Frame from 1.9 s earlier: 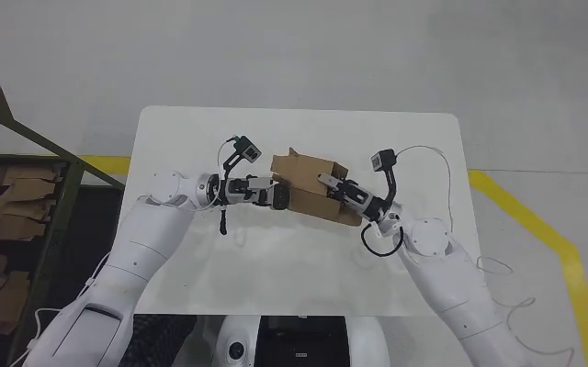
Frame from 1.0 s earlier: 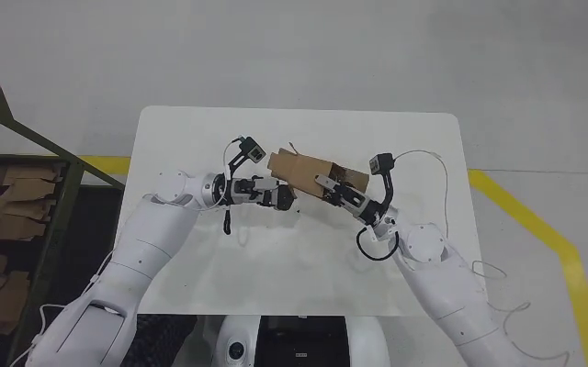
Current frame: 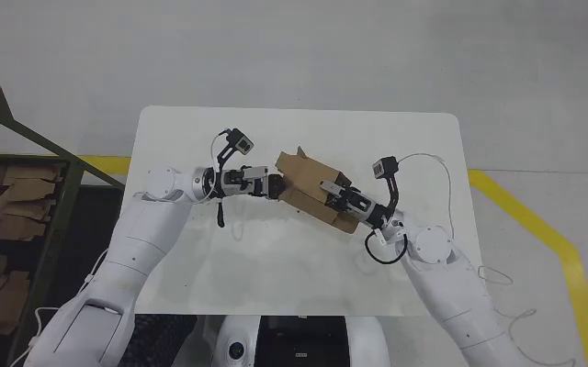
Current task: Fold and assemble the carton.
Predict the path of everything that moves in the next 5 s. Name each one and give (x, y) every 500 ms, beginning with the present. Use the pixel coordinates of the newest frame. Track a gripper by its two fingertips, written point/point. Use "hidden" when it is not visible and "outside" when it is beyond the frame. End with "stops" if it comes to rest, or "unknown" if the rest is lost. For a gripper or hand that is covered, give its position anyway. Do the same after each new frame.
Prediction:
brown cardboard carton: (315, 189) (316, 190) (317, 192) (316, 194) (313, 197) (314, 197) (329, 186) (335, 179) (317, 191) (311, 199) (307, 207)
robot's left gripper: (284, 187)/(265, 171) (271, 170)/(248, 151) (283, 188)/(265, 170) (290, 191)/(268, 172) (292, 192)/(272, 173) (293, 192)/(273, 174) (288, 189)/(268, 170) (291, 193)/(270, 175) (289, 188)/(268, 170) (290, 192)/(271, 174) (278, 174)/(255, 155)
robot's right gripper: (321, 182)/(321, 182) (329, 185)/(329, 185) (328, 187)/(328, 187) (321, 192)/(321, 192) (317, 197)/(317, 197) (317, 197)/(316, 198) (339, 183)/(339, 183) (339, 176)/(339, 176) (318, 192)/(318, 193) (313, 198)/(312, 198) (310, 211)/(310, 211)

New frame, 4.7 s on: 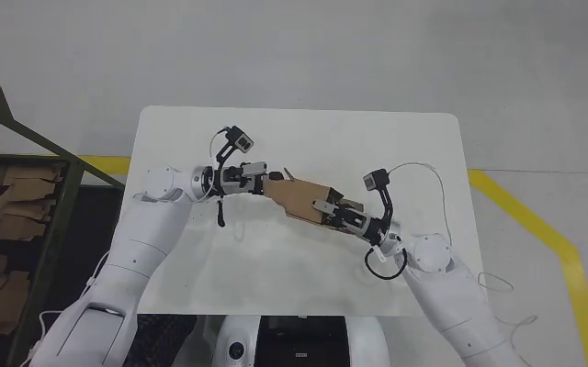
brown cardboard carton: (310, 202) (306, 211) (304, 215) (306, 205) (314, 202) (318, 203) (316, 202) (318, 200) (317, 201) (316, 205) (315, 207)
robot's left gripper: (285, 185)/(264, 166) (275, 168)/(251, 149) (281, 179)/(263, 159) (290, 191)/(271, 171) (287, 186)/(268, 166) (280, 182)/(272, 173) (283, 187)/(284, 188) (287, 190)/(288, 191) (289, 194)/(288, 193) (294, 201)/(292, 200) (296, 203)/(295, 203)
robot's right gripper: (313, 202)/(313, 202) (310, 215)/(309, 215) (310, 212)/(310, 212) (312, 205)/(311, 205) (317, 202)/(317, 202) (323, 201)/(323, 201) (321, 200)/(321, 200) (324, 198)/(324, 198) (323, 198)/(323, 198) (324, 205)/(324, 205) (321, 205)/(321, 205)

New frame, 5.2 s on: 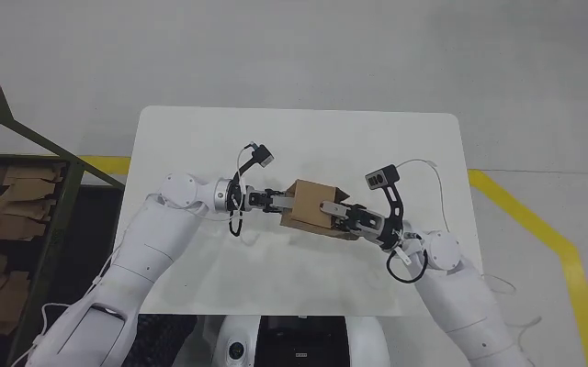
brown cardboard carton: (314, 207) (311, 207) (311, 207) (314, 207) (319, 210) (322, 209) (326, 206) (328, 204) (329, 204) (325, 208) (316, 214)
robot's left gripper: (297, 204)/(295, 204) (296, 204)/(293, 202) (296, 204)/(293, 202) (296, 204)/(294, 202) (271, 164)/(260, 162) (278, 145)/(275, 184) (287, 155)/(297, 206) (288, 155)/(297, 207) (292, 164)/(300, 225) (298, 172)/(299, 233) (306, 182)/(304, 240)
robot's right gripper: (321, 205)/(320, 205) (317, 205)/(317, 205) (317, 205)/(317, 205) (318, 204)/(318, 204) (326, 206)/(326, 206) (329, 200)/(329, 200) (333, 197)/(333, 197) (332, 194)/(332, 195) (332, 196)/(332, 196) (328, 200)/(328, 201) (315, 208)/(315, 208)

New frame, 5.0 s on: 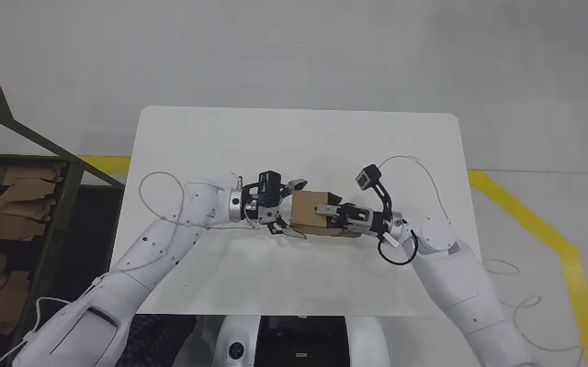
brown cardboard carton: (316, 214) (316, 214) (317, 215) (318, 216) (316, 212) (312, 202) (311, 203) (312, 209) (314, 212) (313, 212) (311, 206)
robot's left gripper: (306, 182)/(304, 240) (306, 183)/(304, 240) (310, 192)/(310, 231) (310, 195)/(310, 229) (307, 193)/(307, 227) (297, 181)/(299, 213) (301, 184)/(303, 217) (301, 189)/(303, 224) (303, 192)/(304, 226) (303, 192)/(304, 226) (301, 187)/(302, 224)
robot's right gripper: (315, 208)/(315, 208) (314, 208)/(314, 208) (314, 209)/(314, 209) (318, 204)/(315, 209) (330, 199)/(327, 204) (344, 212)/(341, 215) (330, 211)/(329, 214) (326, 204)/(326, 208) (348, 179)/(347, 184) (326, 195)/(326, 199) (378, 186)/(376, 190)

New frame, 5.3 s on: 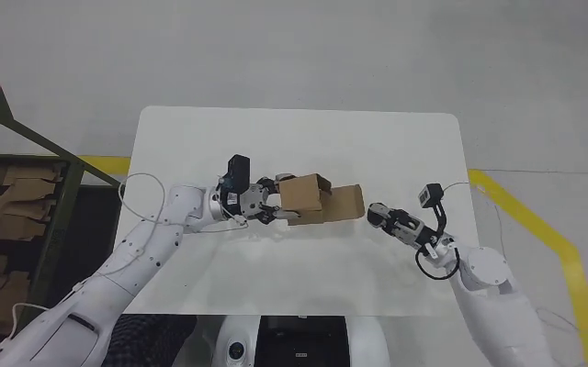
brown cardboard carton: (309, 199) (312, 206) (313, 212) (312, 211) (311, 212) (312, 215) (312, 216) (311, 215) (304, 211) (297, 215) (293, 217)
robot's left gripper: (297, 179)/(299, 216) (303, 187)/(304, 222) (306, 193)/(307, 226) (305, 192)/(306, 227) (303, 191)/(305, 228) (304, 194)/(305, 231) (307, 196)/(307, 235) (306, 194)/(307, 233) (297, 191)/(301, 228) (291, 197)/(295, 232) (275, 185)/(282, 236)
robot's right gripper: (370, 204)/(369, 207) (349, 202)/(346, 207) (341, 208)/(338, 212) (338, 209)/(337, 213) (335, 206)/(335, 209) (333, 206)/(333, 209) (327, 207)/(328, 209) (327, 203)/(328, 209) (338, 202)/(338, 206) stops

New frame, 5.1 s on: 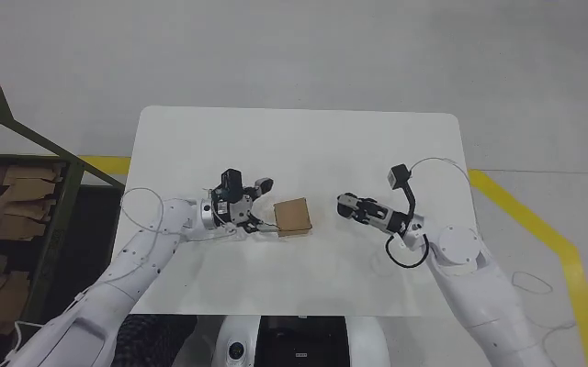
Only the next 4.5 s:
robot's left gripper: (272, 181)/(279, 232) (263, 169)/(279, 215) (261, 171)/(278, 217) (254, 177)/(272, 222) (260, 177)/(277, 222) (259, 177)/(276, 221) (233, 147)/(258, 188) (203, 130)/(235, 160) (179, 129)/(214, 151) (175, 130)/(211, 151)
robot's right gripper: (338, 197)/(338, 201) (325, 206)/(326, 210) (316, 210)/(317, 214) (314, 210)/(315, 214) (310, 212)/(311, 216) (315, 208)/(316, 213) (349, 185)/(349, 190) (397, 150)/(398, 154) (413, 136)/(430, 141) (414, 134)/(436, 138)

